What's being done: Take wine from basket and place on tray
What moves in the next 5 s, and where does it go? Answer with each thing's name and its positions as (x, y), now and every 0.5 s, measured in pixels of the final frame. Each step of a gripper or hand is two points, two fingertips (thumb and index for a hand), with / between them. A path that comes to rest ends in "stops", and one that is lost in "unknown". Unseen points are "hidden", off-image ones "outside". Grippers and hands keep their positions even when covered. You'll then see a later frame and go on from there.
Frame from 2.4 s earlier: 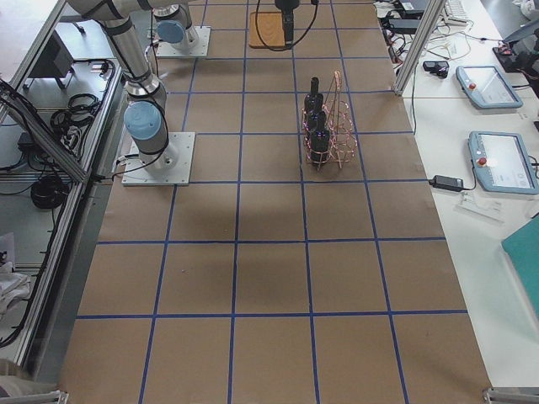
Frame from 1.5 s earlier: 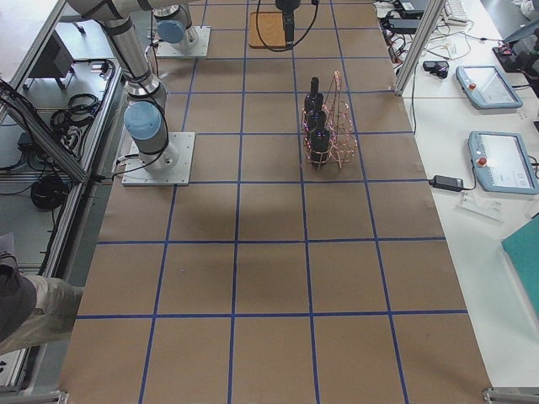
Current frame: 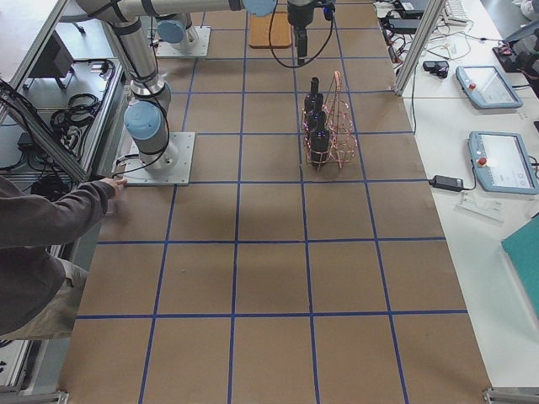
dark wine bottle: (317, 125) (317, 125) (317, 125) (317, 125) (317, 123) (319, 119) (320, 114) (305, 96) (293, 82) (284, 69) (279, 59)
human hand: (120, 187)/(127, 181) (120, 187)/(127, 181) (120, 187)/(127, 181) (120, 187)/(127, 180) (120, 187)/(127, 180) (118, 187)/(125, 179) (116, 187)/(123, 179) (118, 187)/(126, 180) (125, 187)/(133, 180) (134, 188)/(143, 181) (139, 189)/(148, 181)
robot's right gripper: (301, 50)/(303, 67) (316, 70)/(320, 87) (321, 83)/(325, 99) (321, 90)/(324, 103) (321, 96)/(323, 105) (319, 100)/(321, 106) (324, 90)/(325, 96) (312, 64)/(313, 71) (291, 55)/(291, 61) (283, 41)/(282, 46) (281, 30)/(278, 34)

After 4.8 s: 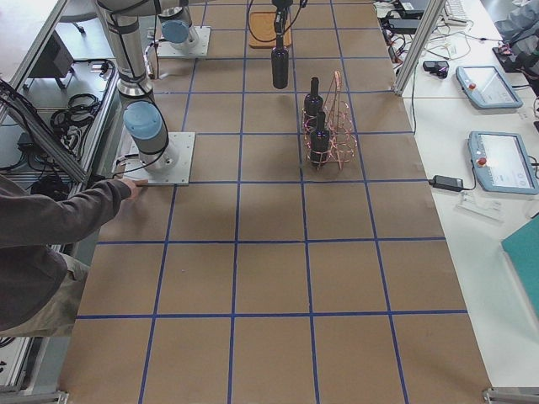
human hand: (139, 189)/(148, 181) (140, 189)/(148, 181) (146, 190)/(156, 181) (155, 191)/(167, 180) outside outside outside outside outside outside outside
robot's left gripper: outside outside outside outside outside outside outside/(271, 4) (275, 8)/(272, 19) (278, 20)/(276, 31) (278, 29)/(275, 40) (277, 31)/(274, 41)
robot's right gripper: (281, 35)/(279, 40) (281, 27)/(278, 31) (279, 26)/(276, 31) (281, 22)/(275, 32) (285, 22)/(281, 35) (285, 32)/(285, 47) (285, 37)/(287, 53) (292, 33)/(295, 50) stops

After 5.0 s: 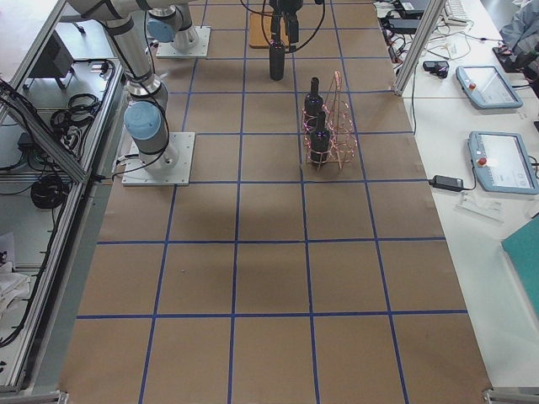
dark wine bottle: (277, 56) (277, 56) (277, 56) (277, 56) (278, 56) (279, 53) (283, 41) (286, 29) (280, 18) (274, 12) (269, 10)
robot's left gripper: (277, 31)/(274, 41) (278, 32)/(275, 41) (277, 34)/(275, 42) (276, 36)/(274, 43) (276, 39)/(275, 43) (277, 36)/(276, 39) (283, 25)/(282, 29) (289, 7)/(288, 11) outside outside outside

